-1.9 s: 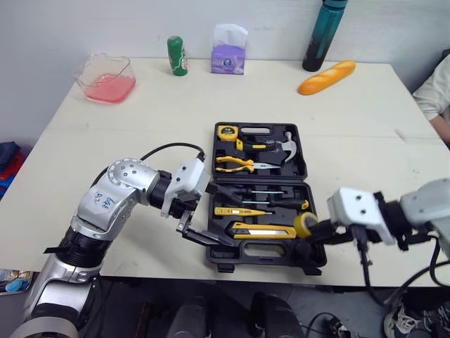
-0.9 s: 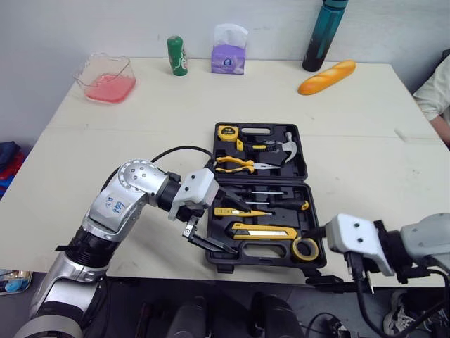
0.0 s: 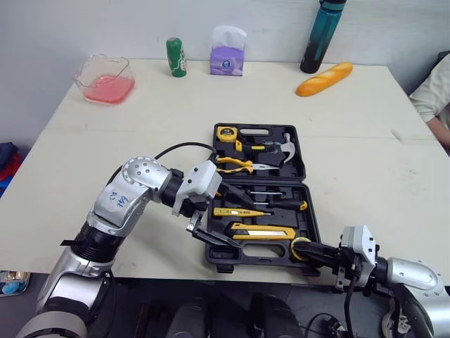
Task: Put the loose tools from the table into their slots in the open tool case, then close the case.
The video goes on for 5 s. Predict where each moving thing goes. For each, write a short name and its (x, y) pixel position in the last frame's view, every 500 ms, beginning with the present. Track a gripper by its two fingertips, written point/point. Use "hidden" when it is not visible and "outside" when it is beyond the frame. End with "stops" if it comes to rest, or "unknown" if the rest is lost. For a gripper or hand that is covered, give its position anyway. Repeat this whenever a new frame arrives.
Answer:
yellow tape roll: (305, 249) (305, 249) (305, 249) (305, 251) (307, 255) (311, 261) (309, 260) (308, 259) (303, 242) (299, 225) (286, 216)
black tool case: (264, 198) (264, 198) (264, 198) (265, 199) (267, 202) (270, 207) (268, 206) (266, 206) (266, 184) (266, 163) (263, 154)
left gripper: (254, 206)/(242, 247) (252, 201)/(239, 242) (188, 182)/(188, 187) (207, 179)/(207, 184) (220, 180)/(220, 185) (222, 183)/(222, 187) (225, 173)/(225, 178) (227, 163)/(227, 168) (224, 150)/(224, 155) (222, 137)/(221, 142) (215, 132)/(214, 137)
right gripper: (294, 244)/(294, 249) (297, 248)/(297, 253) (332, 173)/(330, 177) (317, 180)/(316, 184) (310, 186)/(309, 190) (311, 188)/(311, 192) (304, 180)/(303, 184) (296, 171)/(296, 175) (299, 159)/(299, 163) (303, 146)/(302, 150) (305, 142)/(303, 146)

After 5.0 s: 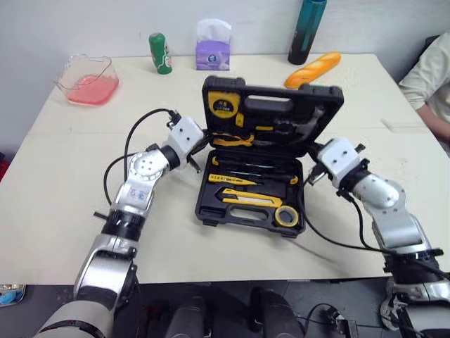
black tool case: (263, 154) (253, 187) (256, 192) (256, 192) (261, 194) (275, 201) (283, 206) stops
left gripper: (215, 132)/(214, 137) (157, 158)/(176, 181) (143, 160)/(155, 173) (194, 146)/(194, 149) (214, 152)/(214, 155) (213, 176)/(213, 179) (238, 192)/(238, 195) (303, 194)/(302, 197) (332, 197)/(330, 199) (333, 196)/(331, 199) (331, 192)/(329, 195)
right gripper: (305, 142)/(303, 146) (330, 192)/(320, 214) (339, 235)/(332, 253) (302, 248)/(302, 253) (304, 239)/(304, 243) (322, 230)/(322, 234) (335, 223)/(335, 227) (342, 218)/(342, 221) (343, 212)/(342, 214) (342, 207)/(341, 210) (340, 201)/(339, 204)

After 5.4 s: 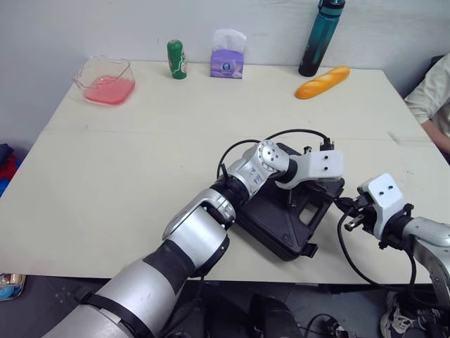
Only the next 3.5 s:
black tool case: (281, 201) (281, 201) (281, 201) (280, 203) (281, 204) (281, 204) (274, 199) (272, 197)
left gripper: (328, 190)/(326, 193) (322, 175)/(320, 178) (324, 180)/(322, 183) (313, 192)/(311, 194) (296, 211)/(293, 213) (286, 236)/(283, 238) (287, 232)/(284, 234) (286, 229)/(283, 231)
right gripper: (335, 200)/(335, 203) (344, 204)/(343, 206) (343, 192)/(342, 195) (342, 207)/(341, 210) (335, 231)/(334, 234) (307, 250)/(306, 254) (297, 243)/(296, 247) (295, 240)/(295, 244)

